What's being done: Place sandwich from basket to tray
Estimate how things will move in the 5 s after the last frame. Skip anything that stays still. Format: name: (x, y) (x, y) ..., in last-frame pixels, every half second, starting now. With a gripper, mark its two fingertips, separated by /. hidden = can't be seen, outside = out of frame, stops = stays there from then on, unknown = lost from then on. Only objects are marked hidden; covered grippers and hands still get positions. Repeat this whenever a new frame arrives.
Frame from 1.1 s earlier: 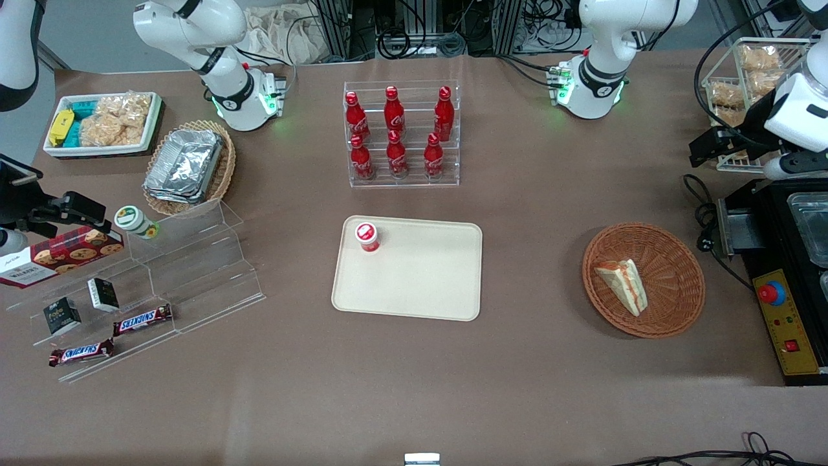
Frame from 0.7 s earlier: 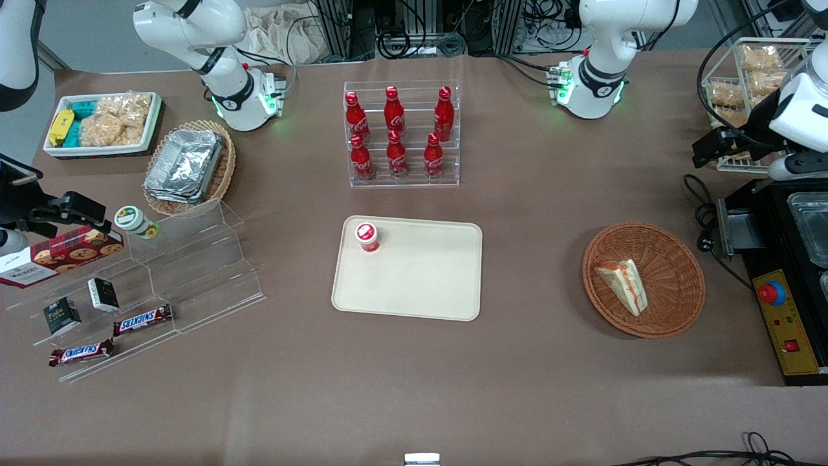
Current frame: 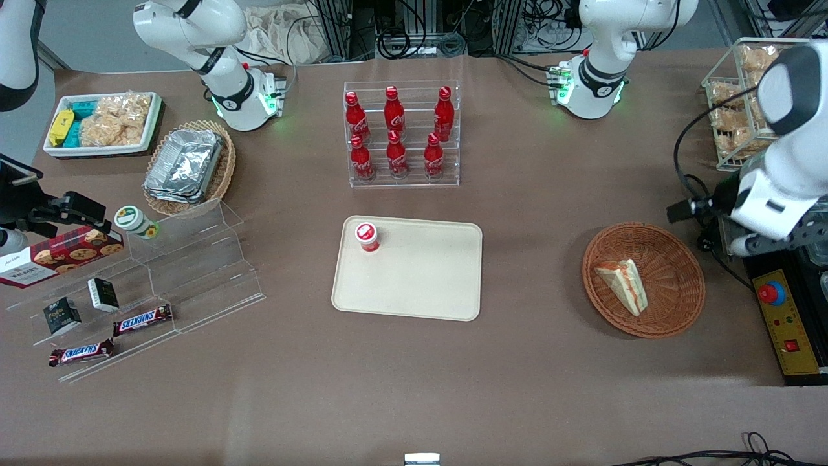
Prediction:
wrapped triangular sandwich: (624, 285) (624, 285) (624, 285) (624, 285) (645, 271) (657, 229) (595, 211) (509, 242) (452, 264) stops
gripper: (673, 228)/(718, 218) (641, 271)/(677, 255) (605, 286)/(637, 269) (607, 282)/(631, 271) (632, 274)/(639, 271) (663, 210)/(671, 207) (545, 164)/(553, 161) (460, 227)/(466, 225) (449, 256)/(455, 254) (435, 267)/(459, 257) (485, 270)/(518, 243)

